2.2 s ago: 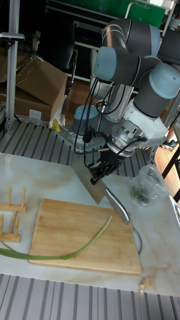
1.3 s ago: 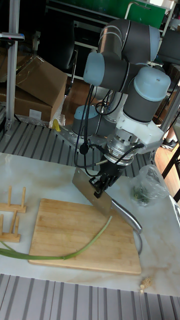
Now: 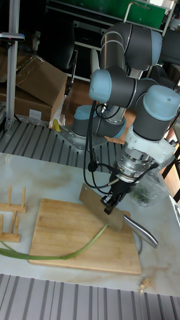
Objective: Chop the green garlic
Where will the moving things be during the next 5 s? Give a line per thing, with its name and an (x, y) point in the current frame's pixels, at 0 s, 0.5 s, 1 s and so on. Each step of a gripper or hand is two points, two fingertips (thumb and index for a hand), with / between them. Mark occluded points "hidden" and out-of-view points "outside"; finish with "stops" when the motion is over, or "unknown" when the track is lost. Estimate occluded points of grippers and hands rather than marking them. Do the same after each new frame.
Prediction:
steel cleaver: (113, 215) (114, 217) (115, 218) (115, 218) (115, 217) (115, 219) (116, 221) (115, 221) (115, 219) (114, 217) (114, 217)
black robot gripper: (108, 214)/(109, 213) (109, 215)/(110, 214) (109, 217)/(111, 215) (110, 217)/(111, 216) (110, 216)/(111, 215) (110, 217)/(111, 216) (110, 219)/(111, 218) (110, 219)/(111, 218) (109, 218)/(111, 217) (109, 216)/(110, 215) (109, 216)/(110, 215)

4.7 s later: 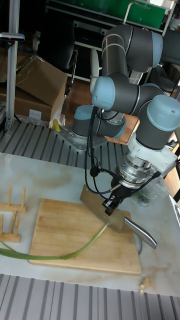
steel cleaver: (114, 217) (114, 218) (115, 219) (115, 220) (114, 221) (114, 221) (114, 222) (118, 224) (121, 225) (123, 219) (121, 215)
green garlic stalk: (55, 251) (55, 251) (55, 251) (55, 251) (54, 251) (53, 252) (51, 253) stops
pale garlic piece: (109, 221) hidden hidden hidden hidden hidden hidden hidden hidden hidden (115, 220)
long-handled mop: hidden hidden hidden hidden hidden hidden hidden hidden (5, 49) (20, 52) (41, 59)
black robot gripper: (109, 215)/(110, 214) (109, 216)/(110, 215) (109, 217)/(111, 216) (109, 218)/(111, 217) (109, 219)/(111, 218) (109, 220)/(111, 219) (110, 221)/(111, 220) (113, 222)/(114, 221) (116, 223)/(118, 222) (118, 217)/(120, 215) (116, 212)/(118, 211)

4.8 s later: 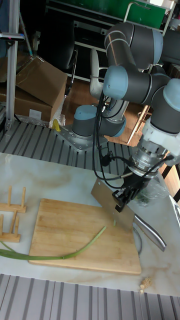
steel cleaver: (124, 215) (117, 215) (110, 221) (106, 227) (105, 231) (104, 234) (104, 235) (104, 235) (104, 235) (106, 233) (109, 232)
green garlic stalk: (51, 253) (51, 253) (51, 253) (51, 253) (51, 253) (51, 252) (51, 252) (52, 252) (52, 252) (54, 251) (58, 250)
long-handled mop: (31, 55) (55, 65) (77, 70) (86, 70) (88, 69) (80, 67) (55, 61) (52, 59) (56, 58) (63, 65) (72, 75)
black robot gripper: (119, 212)/(120, 211) (112, 212)/(114, 210) (105, 218)/(106, 217) (101, 224)/(102, 222) (99, 228)/(100, 227) (98, 231)/(99, 230) (98, 232)/(99, 231) (98, 232)/(99, 231) (98, 232)/(99, 231) (100, 231)/(102, 230) (103, 229)/(105, 228)
human hand on the left: outside (53, 46)/(53, 50) (67, 48)/(67, 52) (79, 49)/(78, 53) (84, 47)/(83, 50) (79, 43)/(78, 46) (61, 37)/(59, 40) (58, 34)/(56, 37) (58, 30)/(57, 34) (62, 38)/(62, 42) (67, 48)/(67, 52)
human hand on the right: outside (48, 31)/(46, 33) (64, 35)/(62, 37) (77, 34)/(75, 36) (82, 25)/(80, 28) (81, 17)/(80, 19) (70, 11)/(72, 10) (66, 8)/(68, 6) (62, 4)/(64, 2) (64, 14)/(65, 14) (66, 28)/(65, 29)

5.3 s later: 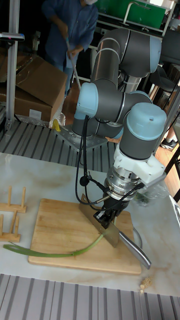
steel cleaver: (111, 231) (112, 228) (112, 225) (113, 224) (115, 223) (116, 222) (117, 222) (118, 222) (118, 223) (117, 223) (116, 223)
green garlic stalk: (60, 249) (62, 247) (64, 246) (66, 244) (67, 242) (69, 241) (70, 240) (71, 240) (70, 241) (70, 241) (69, 241)
long-handled mop: (78, 80) hidden hidden hidden hidden (92, 75) hidden hidden hidden hidden (83, 71)
black robot gripper: (105, 228)/(107, 227) (106, 225)/(107, 224) (106, 222)/(108, 221) (108, 221)/(109, 220) (110, 220)/(111, 219) (111, 220)/(113, 219) (112, 220)/(114, 219) (113, 220)/(114, 219) (113, 221)/(114, 220) (112, 221)/(113, 219) (111, 220)/(112, 219)
human hand on the left: (69, 54)/(71, 58) outside outside outside outside (89, 63)/(91, 68) outside outside outside outside (86, 54)/(84, 58)
human hand on the right: (67, 35)/(65, 38) (83, 47)/(81, 49) (96, 53)/(94, 56) (94, 40)/(92, 43) (92, 28)/(89, 29) (91, 20)/(88, 22) outside outside (111, 28)/(110, 31) (103, 22)/(103, 25) (90, 13)/(92, 14)

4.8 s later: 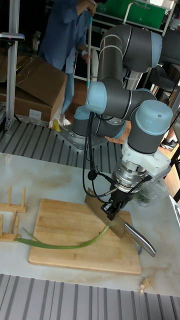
steel cleaver: (116, 222) (116, 223) (116, 222) (117, 217) (120, 209) (121, 203) (120, 207) (118, 210) (116, 215) (116, 224) (114, 230)
green garlic stalk: (69, 241) (68, 242) (65, 243) stops
long-handled mop: (89, 72) (74, 70) (57, 68) (51, 67) (52, 67) (52, 68) (53, 68) (54, 69) (55, 68) (55, 68) (56, 67)
black robot gripper: (111, 220)/(112, 219) (111, 221)/(112, 220) (111, 220)/(112, 219) (112, 214)/(113, 213) (114, 206)/(116, 205) (116, 200)/(117, 199) (114, 203)/(115, 202) (112, 207)/(114, 206) (111, 212)/(112, 211) (110, 221)/(111, 220) (108, 227)/(110, 226)
human hand on the left: (90, 58)/(88, 62) (80, 48)/(78, 52) (68, 45)/(65, 49) outside outside outside outside outside outside outside outside
human hand on the right: (91, 13)/(93, 15) (88, 13)/(91, 12) (81, 20)/(84, 19) outside outside outside outside outside outside outside outside

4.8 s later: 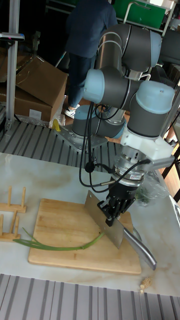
steel cleaver: (115, 229) (113, 231) (111, 233) (110, 234) (109, 234) (108, 232) (107, 230) (108, 231) (108, 232) stops
long-handled mop: (56, 67) hidden hidden hidden (58, 55) (73, 62) (92, 71) (87, 70) (84, 69) hidden hidden
black robot gripper: (109, 226)/(111, 225) (107, 228)/(108, 227) (105, 230)/(106, 229) (104, 231)/(105, 230) (103, 231)/(105, 230) (102, 229)/(104, 228) (101, 228)/(102, 226) (101, 229)/(103, 228) (101, 230)/(103, 229) stops
human hand on the left: outside outside outside outside outside outside (93, 56)/(92, 60) (90, 53)/(88, 56) (88, 50)/(85, 54) outside outside
human hand on the right: outside outside outside outside (98, 22)/(97, 26) (96, 22)/(97, 24) (94, 23)/(96, 21) (94, 19)/(97, 17) (95, 19)/(98, 18) (97, 27)/(98, 28) (99, 35)/(99, 38)

